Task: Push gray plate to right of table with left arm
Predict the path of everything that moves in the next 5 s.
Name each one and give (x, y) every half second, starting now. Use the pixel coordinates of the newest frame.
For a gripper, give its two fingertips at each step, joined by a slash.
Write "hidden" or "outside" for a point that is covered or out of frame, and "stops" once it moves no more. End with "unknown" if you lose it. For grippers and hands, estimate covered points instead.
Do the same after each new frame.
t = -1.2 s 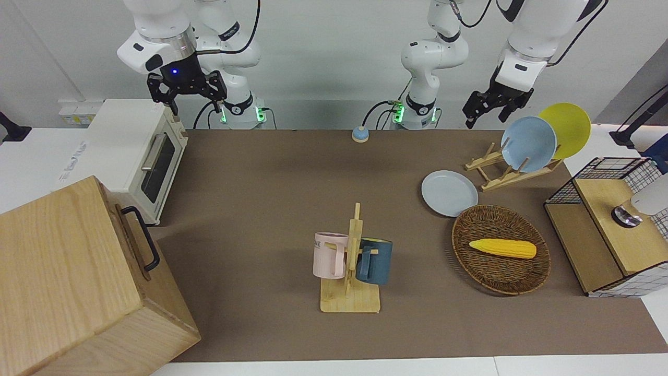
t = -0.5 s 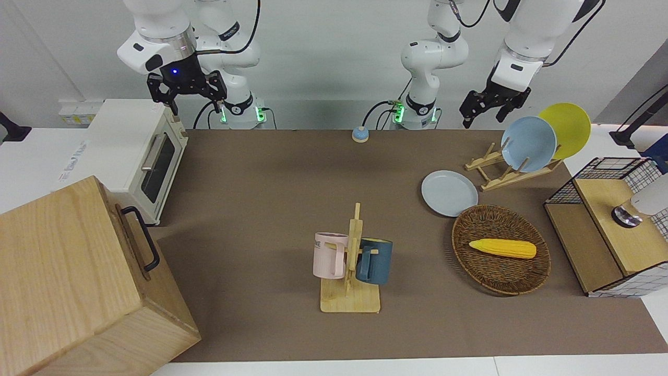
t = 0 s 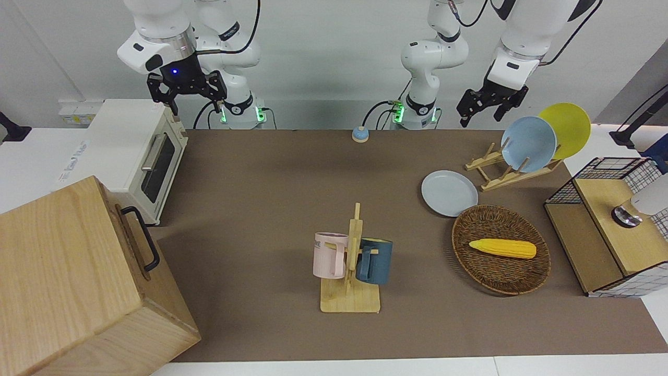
right gripper: (463, 126)/(497, 120) (468, 124)/(500, 118) (472, 122)/(504, 115) (466, 140)/(495, 133) (466, 156)/(492, 150) (464, 168)/(488, 164) (461, 180)/(483, 177) (461, 185)/(481, 182) (461, 185)/(479, 183) (463, 186)/(473, 185) (461, 188)/(466, 186)

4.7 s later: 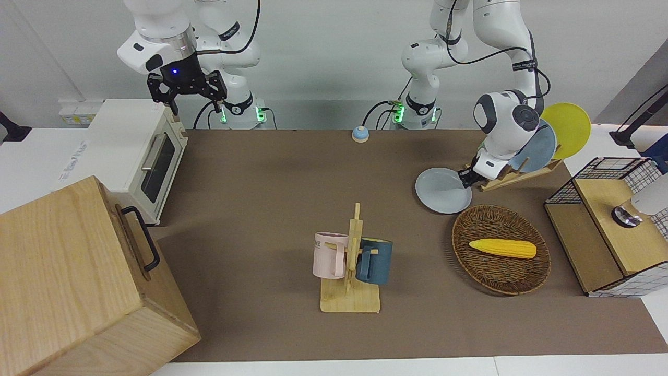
gray plate: (444, 190) (436, 190) (404, 189) (375, 187) (346, 185) (322, 185) (306, 188) (292, 189) stops
right gripper: (464, 187)/(470, 186) (457, 188)/(461, 186) (426, 187)/(430, 186) (397, 184)/(401, 183) (367, 181)/(371, 180) (343, 180)/(347, 179) (327, 182)/(331, 181) (313, 183)/(317, 182) (310, 184)/(317, 183) (316, 180)/(343, 177) (364, 175)/(395, 173)

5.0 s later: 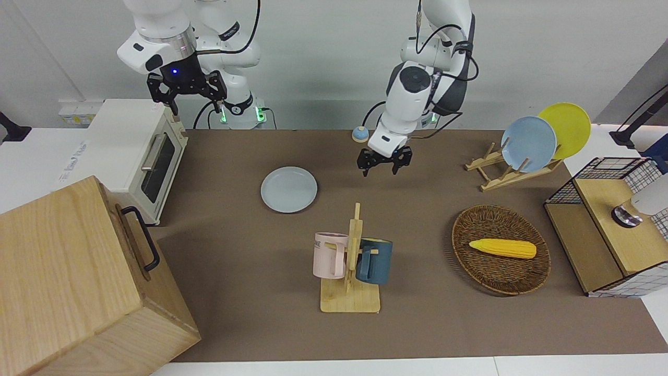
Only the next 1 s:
right gripper: (364, 175)/(395, 173) (408, 171)/(439, 169) (440, 157)/(473, 157)

